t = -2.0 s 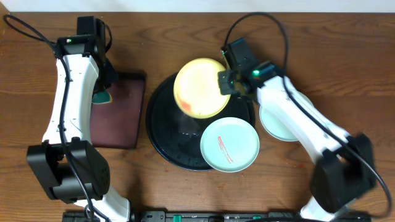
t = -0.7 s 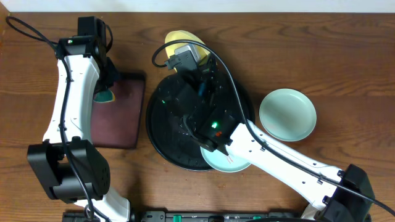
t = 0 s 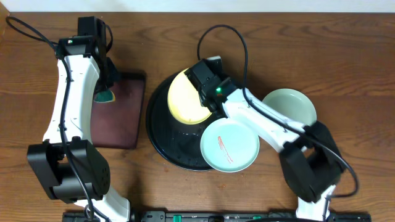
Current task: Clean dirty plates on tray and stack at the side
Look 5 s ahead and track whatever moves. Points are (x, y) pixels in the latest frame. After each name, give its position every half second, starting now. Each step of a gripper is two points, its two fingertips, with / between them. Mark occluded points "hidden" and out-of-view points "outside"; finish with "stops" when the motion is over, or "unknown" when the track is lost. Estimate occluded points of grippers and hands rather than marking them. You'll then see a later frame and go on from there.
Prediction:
yellow plate: (192, 96) (184, 104) (184, 104) (185, 102) (185, 100) stops
mint green plate: (230, 144) (230, 144) (230, 144) (227, 146) (225, 147) (223, 149) stops
green and yellow sponge: (105, 91) (105, 91) (108, 91) (129, 93) (150, 94) (167, 95) (174, 104) (184, 109) (178, 105) (168, 96) (140, 94)
robot's left gripper: (99, 86)/(101, 86) (99, 86)/(101, 86) (102, 86)/(104, 85) (110, 85)/(112, 85) (137, 87)/(138, 87) (168, 90)/(169, 90) (173, 105)/(174, 105) (191, 110)/(192, 110) (175, 102)/(177, 102) (162, 91)/(163, 91) (134, 84)/(135, 84)
robot's right gripper: (217, 88)/(217, 88) (192, 102)/(211, 96) (197, 94)/(210, 87) (202, 90)/(207, 89) (211, 96)/(211, 96) (213, 97)/(213, 97) stops

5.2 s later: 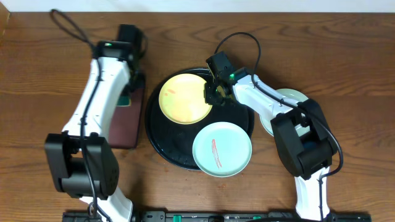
yellow plate: (186, 99) (188, 100) (195, 86) (205, 71) (214, 77) (244, 88) (299, 99) (288, 115) stops
robot's right gripper: (210, 98)/(216, 98) (215, 98)/(215, 98) (221, 77)/(221, 77) (225, 69)/(225, 69) (225, 77)/(225, 77) (288, 78)/(288, 78) (330, 106)/(330, 106) (302, 110)/(313, 116) (256, 121)/(272, 123) (245, 143)/(256, 143) (248, 147)/(249, 147)

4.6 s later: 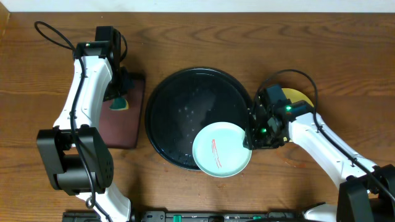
mint green plate: (222, 149) (221, 148) (210, 121) (202, 111) (197, 113) (193, 114) stops
green and yellow sponge: (119, 99) (119, 99) (119, 99) (132, 102) (154, 106) (176, 111) (186, 108) (191, 108) (192, 113) (188, 116) (184, 118)
robot's left gripper: (115, 95)/(116, 94) (115, 94)/(116, 94) (115, 94)/(116, 94) (122, 94)/(123, 93) (156, 88)/(158, 88) (178, 107)/(180, 106) (193, 110)/(195, 110) (180, 100)/(181, 100) (195, 120)/(197, 120) (180, 103)/(181, 103) (190, 118)/(191, 118)
robot's right gripper: (244, 145)/(255, 144) (248, 147)/(248, 147) (235, 114)/(235, 114) (223, 113)/(223, 113) (217, 113)/(217, 113) stops

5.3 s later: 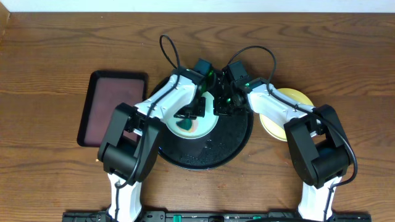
mint green plate: (191, 113) (191, 113) (191, 113) (191, 111) (191, 110) (196, 104) (201, 99) (215, 88) (211, 101) (256, 95) (274, 106)
green and yellow sponge: (187, 120) (182, 116) (191, 118) (185, 107) (175, 112) (151, 104) (126, 96) (121, 94) stops
robot's left gripper: (185, 114)/(187, 114) (185, 116)/(187, 116) (196, 115)/(197, 115) (179, 97)/(181, 97) (187, 112)/(188, 112) (136, 76)/(137, 76) (119, 86)/(120, 86) stops
robot's right gripper: (216, 112)/(216, 112) (216, 112)/(216, 112) (216, 111)/(216, 111) (215, 111)/(215, 111) (215, 111)/(215, 111) (217, 112)/(217, 112) (230, 95)/(230, 95) (236, 87)/(236, 87) (233, 96)/(233, 96) (295, 101)/(295, 101) (319, 121)/(319, 121)

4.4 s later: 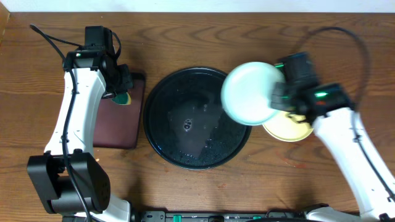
mint green plate: (254, 94) (271, 105) (288, 115) stops
green and yellow sponge: (121, 94) (120, 94) (118, 94) (119, 104) (121, 108) stops
robot's left gripper: (119, 87)/(121, 87) (119, 87)/(121, 87) (116, 87)/(117, 87) (118, 96)/(120, 96) (110, 107)/(131, 106) (92, 80)/(117, 78) stops
robot's right gripper: (284, 98)/(284, 98) (320, 121)/(320, 121) (304, 113)/(322, 123) (293, 108)/(318, 119) (300, 98)/(330, 110) (345, 71)/(390, 83) (368, 104)/outside (353, 107)/outside (316, 117)/(353, 124) (304, 124)/(337, 129) (304, 124)/(337, 129)

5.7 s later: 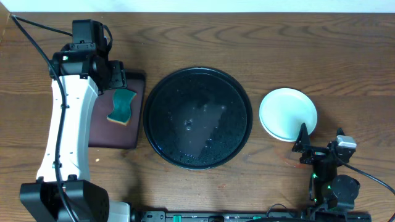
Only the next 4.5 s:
robot's left gripper: (93, 81)/(118, 78) (93, 81)/(118, 78) (91, 80)/(117, 77) (62, 82)/(94, 77) (59, 104)/(94, 98) (92, 103)/(121, 101) (97, 115)/(126, 114) (107, 122)/(133, 122) (112, 126)/(137, 127) (112, 126)/(137, 127)

